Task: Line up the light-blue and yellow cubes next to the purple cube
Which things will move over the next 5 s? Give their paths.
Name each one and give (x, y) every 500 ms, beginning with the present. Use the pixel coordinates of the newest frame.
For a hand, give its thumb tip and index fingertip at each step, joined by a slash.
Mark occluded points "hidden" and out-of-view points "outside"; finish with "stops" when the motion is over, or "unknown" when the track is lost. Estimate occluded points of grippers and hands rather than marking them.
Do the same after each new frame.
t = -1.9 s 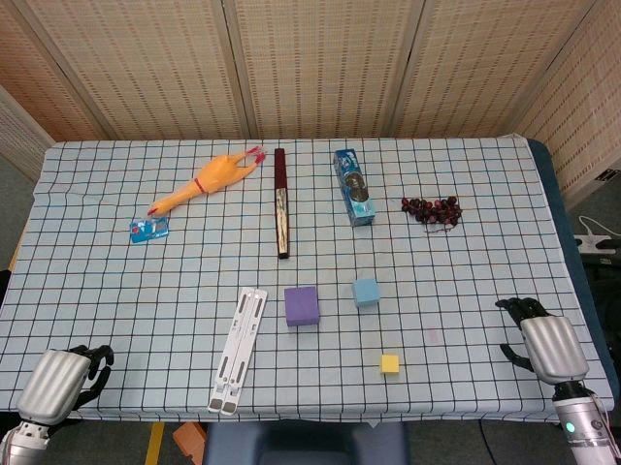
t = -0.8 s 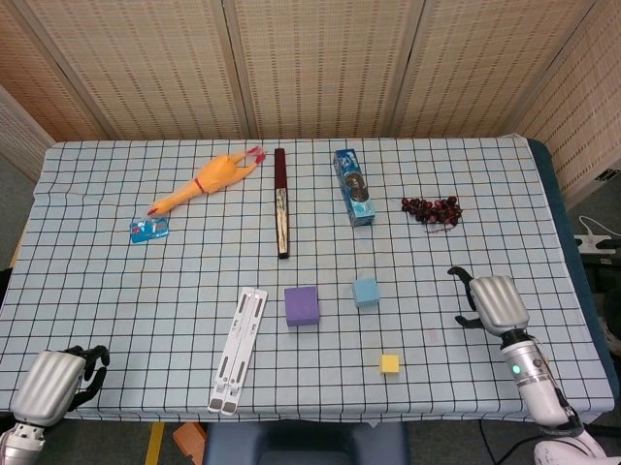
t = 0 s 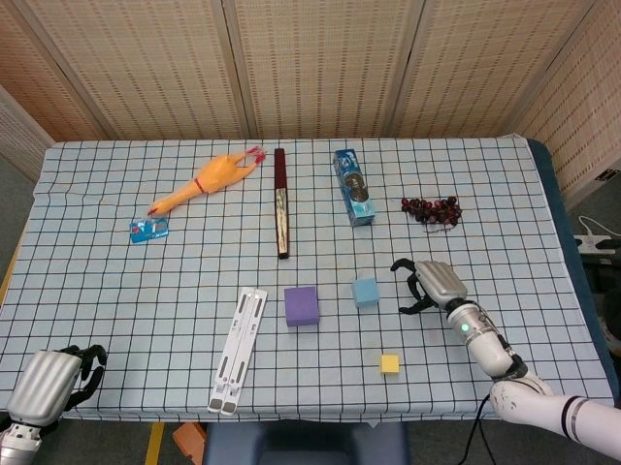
light-blue cube: (366, 293) (366, 293) (366, 293) (366, 295) (358, 296) (343, 297) (333, 301) (327, 302) stops
right robot hand: (400, 310)/(391, 269) (385, 307)/(377, 260) (376, 310)/(368, 256) (365, 306)/(364, 280) (356, 307)/(356, 282) (343, 310)/(342, 284) (333, 313)/(332, 287) (326, 315)/(325, 288) (325, 318)/(319, 287) (329, 319)/(320, 267) (349, 320)/(335, 275)

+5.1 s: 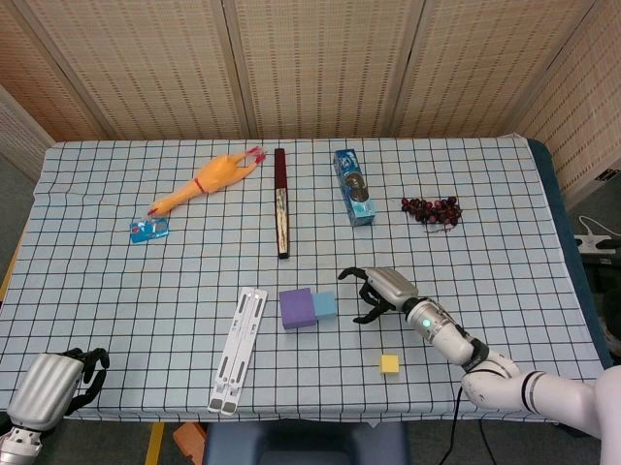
left robot hand: (103, 370)/(106, 366) (103, 370)/(106, 366) (102, 370)/(105, 366) (102, 370)/(105, 366) (105, 371)/(108, 368) (105, 372)/(108, 369) (101, 370)/(103, 366) (97, 368)/(99, 364) (93, 368)/(96, 364) (89, 366)/(92, 362) (84, 364)/(87, 360)
right robot hand: (353, 321)/(339, 278) (349, 310)/(341, 296) (341, 314)/(332, 300) (352, 319)/(341, 295) (397, 357)/(372, 304) (413, 383)/(386, 333) (420, 392)/(398, 352) (416, 387)/(397, 352) (409, 385)/(393, 353) (406, 382)/(391, 351) (401, 384)/(388, 354)

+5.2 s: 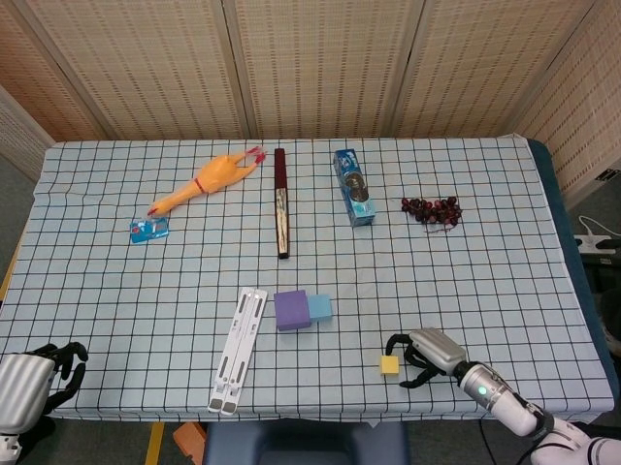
yellow cube: (389, 365) (390, 367) (390, 367) (388, 367) (388, 368) (388, 362) (384, 343) (366, 320) (360, 307) (350, 305) (343, 305)
right robot hand: (400, 385)/(387, 355) (399, 381)/(391, 357) (398, 378)/(395, 357) (394, 379)/(388, 355) (391, 381)/(383, 355) (388, 375)/(384, 352) (380, 355)/(381, 332) (362, 330)/(366, 309) (353, 318)/(360, 297) (344, 316)/(352, 295) (339, 316)/(345, 295)

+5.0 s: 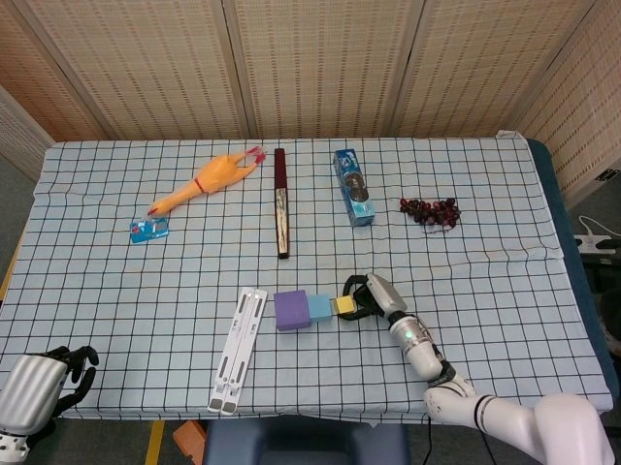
yellow cube: (343, 305) (345, 306) (339, 303) (336, 303) (335, 303) (336, 303) (335, 303) (331, 306) stops
right robot hand: (339, 316)/(345, 295) (340, 316)/(346, 295) (335, 314)/(340, 293) (332, 314)/(336, 293) (335, 315)/(335, 287) (343, 308)/(340, 288) (347, 299)/(344, 299) (343, 301)/(341, 302) (352, 304)/(348, 300) (410, 312)/(405, 293) (475, 325)/(472, 292)

